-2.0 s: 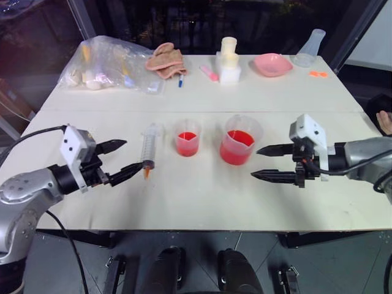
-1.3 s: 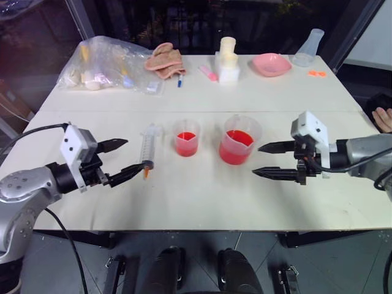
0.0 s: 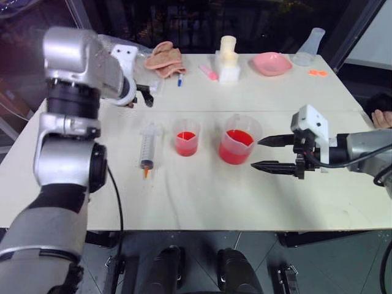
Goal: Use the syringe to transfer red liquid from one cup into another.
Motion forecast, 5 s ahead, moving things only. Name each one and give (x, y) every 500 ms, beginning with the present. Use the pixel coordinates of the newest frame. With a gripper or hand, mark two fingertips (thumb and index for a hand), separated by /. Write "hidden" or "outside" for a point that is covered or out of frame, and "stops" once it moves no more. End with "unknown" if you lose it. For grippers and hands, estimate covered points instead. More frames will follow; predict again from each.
clear syringe with orange tip: (149, 148) (149, 148) (149, 148) (151, 136) (159, 80) (167, 24) (231, 16) (266, 74) (260, 100) (256, 109) (247, 113)
left gripper: (130, 106)/(150, 107) (132, 120)/(155, 120) (135, 134)/(159, 133) (137, 142)/(163, 141) outside outside outside (265, 61)/(285, 72) (260, 85)/(278, 98) (257, 93)/(275, 105) (246, 97)/(264, 108)
right gripper: (257, 143)/(251, 165) (258, 144)/(251, 166) (259, 145)/(251, 167) (259, 146)/(252, 168) (261, 143)/(253, 165) (262, 140)/(254, 162) (278, 115)/(266, 133) (293, 72)/(279, 83) (286, 69)/(270, 74) (268, 74)/(253, 76) (253, 78)/(243, 79)
human hand: (387, 113)/(377, 110) (388, 113)/(378, 110) (389, 113)/(379, 111) (389, 114)/(381, 111) (390, 116)/(384, 113) (391, 119)/(388, 115) (391, 115)/(384, 111) outside outside outside (390, 123)/(384, 119)

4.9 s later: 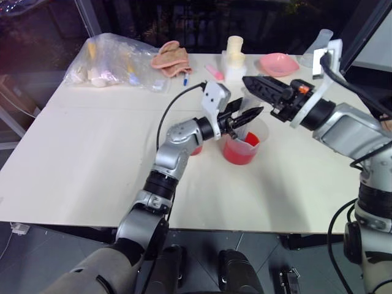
clear syringe with orange tip: (246, 113) (249, 112) (249, 114) (249, 116) (251, 115) (253, 105) (252, 75) (213, 51) (190, 70) (189, 91) (190, 93)
left gripper: (246, 97)/(264, 107) (246, 99)/(264, 110) (245, 104)/(262, 115) (244, 108)/(262, 119) (245, 109)/(262, 121) (248, 102)/(265, 114) (247, 72)/(266, 80) (207, 46)/(227, 52) (184, 65)/(204, 71) (182, 86)/(202, 92) (183, 87)/(203, 94)
right gripper: (254, 77)/(243, 78) (251, 81)/(246, 83) (251, 83)/(246, 85) (252, 83)/(247, 85) (254, 79)/(250, 81) (252, 64)/(247, 66) (274, 72)/(266, 74) (264, 75)/(257, 77) (243, 73)/(237, 75) (220, 68)/(213, 71) (199, 58)/(193, 61)

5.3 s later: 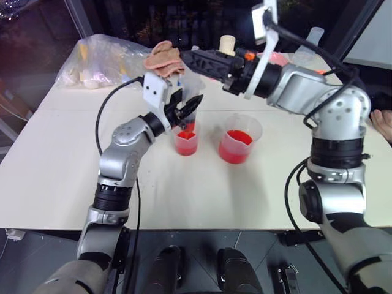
clear syringe with orange tip: (191, 94) (190, 94) (188, 97) (187, 100) (185, 96) (182, 97) (176, 101) (170, 96) (165, 88) (158, 64) (153, 103)
left gripper: (184, 88)/(203, 95) (183, 88)/(202, 95) (181, 90)/(201, 96) (179, 91)/(200, 96) (176, 88)/(199, 92) (173, 89)/(196, 93) (166, 90)/(189, 96) (161, 85)/(183, 92) (155, 78)/(178, 86) (150, 51)/(170, 56) (146, 92)/(162, 97)
right gripper: (186, 52)/(180, 55) (185, 53)/(180, 56) (184, 55)/(179, 58) (179, 61)/(174, 64) (173, 62)/(168, 65) (169, 64)/(164, 67) (164, 70)/(159, 72) (174, 73)/(169, 75) (187, 74)/(182, 77) (213, 88)/(208, 90) (222, 97)/(216, 99)

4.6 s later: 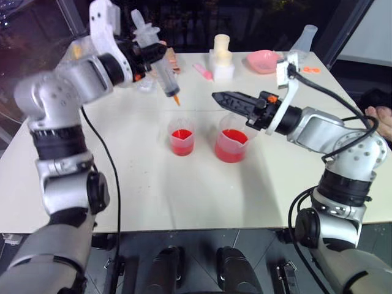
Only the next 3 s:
clear syringe with orange tip: (156, 58) (152, 115) (157, 135) (155, 139) (154, 143) stops
left gripper: (148, 43)/(167, 48) (145, 104)/(160, 109) (151, 125)/(165, 127) (144, 130)/(164, 131) (137, 136)/(163, 135) (133, 100)/(160, 104) (134, 88)/(160, 94)
right gripper: (217, 92)/(212, 94) (223, 98)/(217, 100) (229, 101)/(224, 102) (231, 101)/(226, 103) (233, 102)/(228, 104) (239, 105)/(232, 107) (242, 111)/(233, 114)

